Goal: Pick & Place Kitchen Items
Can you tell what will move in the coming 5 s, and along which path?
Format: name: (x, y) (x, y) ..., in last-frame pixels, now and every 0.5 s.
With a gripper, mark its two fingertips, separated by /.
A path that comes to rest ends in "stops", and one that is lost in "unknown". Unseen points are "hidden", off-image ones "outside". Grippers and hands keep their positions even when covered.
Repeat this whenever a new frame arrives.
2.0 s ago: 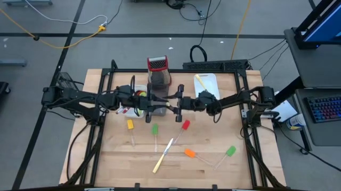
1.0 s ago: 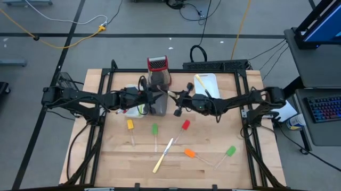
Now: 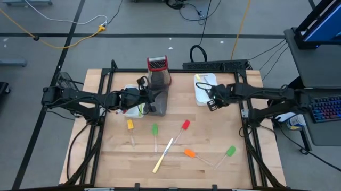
robot's left gripper: (160, 88)/(161, 91) (160, 88)/(161, 91) (160, 88)/(161, 91) (160, 88)/(161, 91) (162, 92)/(163, 95) (162, 100)/(163, 103) (161, 115)/(162, 118) (160, 118)/(160, 121) (154, 129)/(154, 132) (163, 142)/(163, 145) (167, 151)/(168, 154)
robot's right gripper: (218, 103)/(220, 102) (219, 100)/(221, 100) (212, 93)/(214, 92) (211, 93)/(214, 91) (210, 88)/(215, 83) (188, 93)/(190, 86) (188, 105)/(188, 98) (185, 109)/(184, 102) (184, 127)/(183, 120) (185, 131)/(184, 124) (188, 141)/(186, 134)

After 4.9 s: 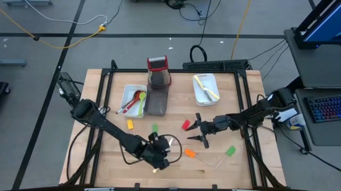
cream-handled knife: (163, 155) (163, 155) (165, 155) (166, 149) (166, 144) (167, 144) (165, 145) (165, 143) (170, 132) (180, 123) (190, 122)
robot's left gripper: (169, 149)/(170, 152) (159, 158)/(161, 160) (157, 162)/(159, 164) (155, 153)/(156, 155) (156, 147)/(157, 150) (157, 146)/(158, 149) (156, 144)/(159, 151) (157, 146)/(157, 148) (163, 135)/(164, 136) (175, 124)/(176, 125) (193, 122)/(193, 124)
robot's right gripper: (187, 138)/(185, 131) (190, 147)/(187, 140) (189, 144)/(186, 137) (188, 141)/(186, 134) (188, 142)/(186, 135) (188, 142)/(186, 135) (188, 142)/(186, 135) (188, 142)/(186, 135) (188, 142)/(186, 135) (187, 138)/(186, 131) (185, 126)/(186, 119)

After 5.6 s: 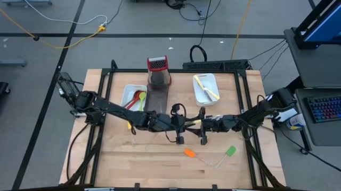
cream-handled knife: (204, 120) (202, 118) (199, 117) (199, 111) (206, 101) (208, 88) (208, 84) (208, 86) (207, 87) stops
robot's left gripper: (195, 121)/(195, 123) (197, 119)/(197, 120) (193, 116)/(194, 118) (190, 114)/(190, 115) (184, 113)/(184, 114) (176, 108)/(176, 110) (170, 108)/(171, 110) (170, 108)/(170, 110) (170, 108)/(170, 110) (169, 109)/(169, 111) (156, 109)/(157, 111)
robot's right gripper: (186, 128)/(186, 121) (186, 123)/(186, 119) (186, 122)/(187, 120) (191, 121)/(191, 118) (201, 111)/(203, 108) (213, 99)/(215, 98) (218, 103)/(220, 102) (219, 104)/(221, 103) (216, 101)/(219, 100) (216, 101)/(219, 99) (220, 101)/(222, 99)

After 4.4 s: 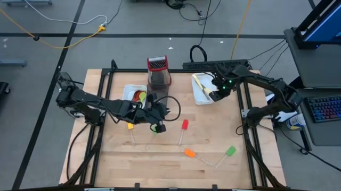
robot's left gripper: (169, 109)/(170, 110) (160, 111)/(160, 112) (144, 105)/(145, 107) (140, 114)/(141, 115) (142, 116)/(143, 117) stops
robot's right gripper: (216, 101)/(218, 99) (220, 100)/(223, 98) (210, 111)/(211, 109) (197, 123)/(197, 120) (184, 138)/(183, 134) (175, 136)/(175, 130) (183, 123)/(188, 117) (184, 121)/(189, 117) (185, 122)/(190, 119) (184, 127)/(188, 125) (186, 127)/(186, 126)

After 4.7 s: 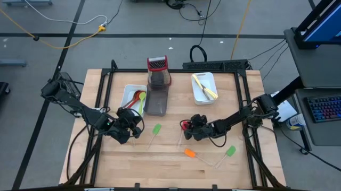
red silicone spatula: (183, 133) (177, 134) (169, 133) (158, 118) (157, 101) (159, 102) stops
robot's left gripper: (142, 117)/(143, 118) (142, 117)/(143, 118) (142, 117)/(143, 118) (142, 116)/(143, 117) (142, 116)/(143, 117) (142, 116)/(143, 117) (142, 116)/(143, 117) (143, 124)/(144, 125) (145, 133)/(146, 134) (151, 140)/(151, 141) (153, 138)/(153, 139)
robot's right gripper: (185, 127)/(187, 125) (185, 126)/(185, 126) (173, 123)/(173, 123) (156, 109)/(156, 109) (160, 90)/(160, 90) (162, 91)/(162, 91) (161, 92)/(163, 89) (155, 99)/(158, 94) (156, 115)/(157, 108) (165, 144)/(164, 137) (181, 161)/(180, 152)

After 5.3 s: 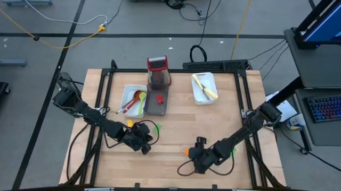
orange silicone spatula: (196, 156) (196, 156) (196, 154) (196, 153) (202, 156) (207, 159) stops
robot's right gripper: (191, 160)/(192, 151) (191, 153)/(193, 145) (195, 145)/(195, 144) (194, 148)/(194, 148) (194, 154)/(195, 149) (197, 158)/(198, 152) (198, 160)/(197, 154) (197, 159)/(197, 152) stops

